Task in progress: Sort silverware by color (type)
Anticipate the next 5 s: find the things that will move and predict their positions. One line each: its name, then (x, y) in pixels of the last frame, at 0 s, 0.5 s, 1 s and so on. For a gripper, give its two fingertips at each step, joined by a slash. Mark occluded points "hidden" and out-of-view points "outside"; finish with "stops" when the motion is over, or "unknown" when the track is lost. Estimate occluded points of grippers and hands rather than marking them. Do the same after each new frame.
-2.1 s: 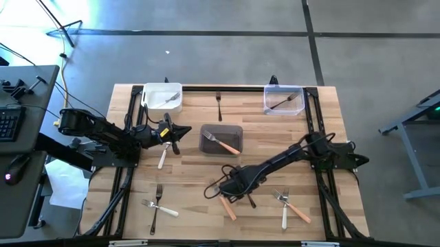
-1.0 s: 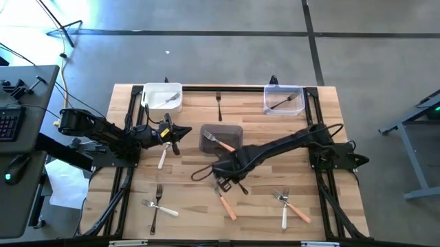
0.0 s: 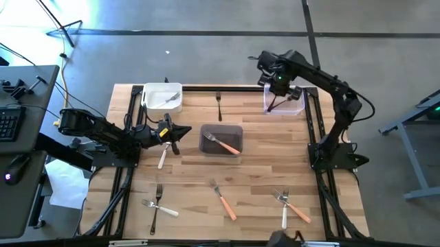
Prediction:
dark metal fork: (276, 97) (279, 96) (282, 96) (283, 102) (284, 106) (284, 108) hidden (284, 108) stops
robot's right gripper: (277, 95)/(277, 95) (282, 93)/(282, 93) (281, 96)/(281, 96) (286, 102)/(286, 102) (284, 99)/(286, 102) (270, 78)/(273, 78) (245, 129)/(245, 129) (270, 182)/(270, 181) (287, 205)/(293, 198) (287, 209)/(293, 202) (294, 212)/(298, 205)

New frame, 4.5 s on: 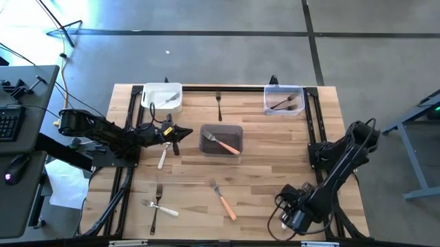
orange-handled fork: hidden hidden (292, 207) (292, 207) hidden (231, 135) (228, 138) (226, 141) stops
robot's left gripper: (193, 131)/(193, 131) (195, 131)/(195, 131) (195, 131)/(195, 131) (196, 132)/(196, 132) (192, 129)/(192, 129) (191, 122)/(191, 122) (190, 120)/(190, 120) (190, 120)/(190, 120) (190, 120)/(190, 120) (190, 118)/(190, 118) (189, 115)/(189, 115)
robot's right gripper: (287, 209)/(293, 202) (294, 212)/(298, 205) (295, 211)/(295, 210) (295, 209)/(296, 208) (260, 169)/(261, 167) (230, 136)/(231, 135) (225, 139)/(226, 138) (226, 143)/(226, 142) (226, 145)/(227, 144) (223, 144)/(225, 138) (218, 115)/(218, 115)

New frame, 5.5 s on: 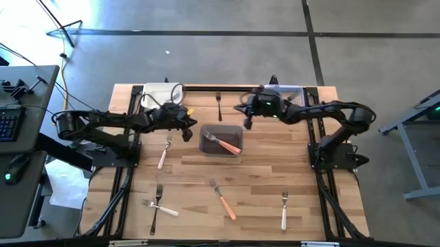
white-handled fork: (164, 153) (164, 153) (164, 153) (164, 153) (164, 153) (164, 153) (164, 152) (165, 141) (166, 119) (173, 120) hidden
robot's left gripper: (197, 122)/(197, 122) (177, 131)/(177, 131) (161, 141)/(165, 144) (159, 144)/(165, 149) (158, 150)/(164, 154) (161, 151)/(167, 155) (161, 152)/(164, 154) (165, 143)/(166, 143) (164, 112)/(164, 113) (160, 100)/(160, 100) (179, 112)/(179, 113)
robot's right gripper: (234, 108)/(234, 108) (251, 103)/(251, 103) stops

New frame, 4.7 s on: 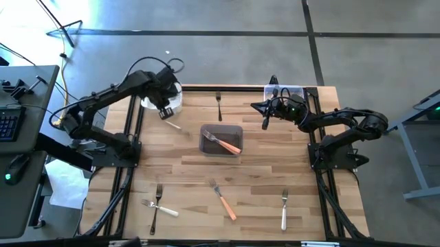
white-handled fork: (177, 128) hidden hidden hidden hidden hidden hidden hidden hidden (159, 99) (161, 101)
robot's left gripper: (165, 104)/(165, 104) (181, 118)/(181, 120) (178, 127)/(178, 132) (180, 130)/(180, 135) (181, 130)/(181, 136) (183, 130)/(183, 135) (182, 126)/(182, 132) (180, 130)/(180, 130) (173, 115)/(173, 116) (166, 95)/(166, 96) (167, 97)/(167, 97)

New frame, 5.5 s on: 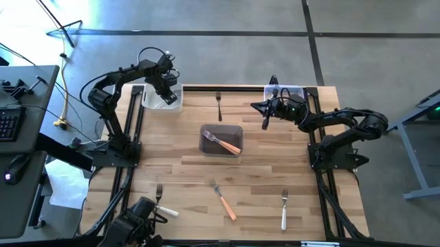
orange-handled fork: (223, 200) (223, 200) (223, 200) (223, 200) (223, 200) (223, 200) (223, 200) (223, 200) (225, 190) (229, 166) (226, 139)
robot's left gripper: (168, 98)/(168, 98) (165, 93)/(168, 96) (183, 92)/(184, 93) (189, 122)/(189, 122) (197, 141)/(197, 141) (194, 139)/(194, 139) (192, 131)/(192, 131) (189, 124)/(189, 124) stops
robot's right gripper: (251, 104)/(251, 104) (251, 104)/(251, 104) (244, 105)/(244, 105) (241, 118)/(241, 118) (241, 141)/(241, 141) (245, 157)/(245, 157) (230, 180)/(232, 178) (218, 195)/(224, 189) (222, 194)/(223, 192) (220, 170)/(220, 170) (216, 131)/(217, 130)

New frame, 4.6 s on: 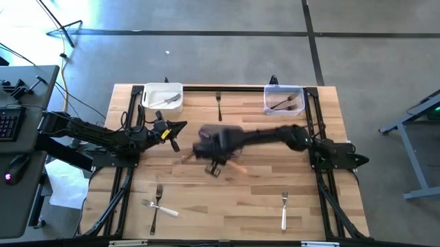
orange-handled fork: (230, 161) (225, 133) (225, 141) stops
robot's left gripper: (187, 123)/(187, 123) (187, 121)/(187, 121) (187, 121)/(187, 121) (187, 122)/(187, 122) (191, 137)/(191, 137) (178, 157)/(178, 157) (152, 190)/(152, 192) (156, 203)/(155, 209) (163, 206)/(161, 212) stops
robot's right gripper: (221, 159)/(221, 159) (216, 130)/(216, 129) (217, 137)/(217, 136) (214, 136)/(216, 131) (208, 131)/(208, 131) (222, 129)/(222, 129) (232, 127)/(232, 127) stops

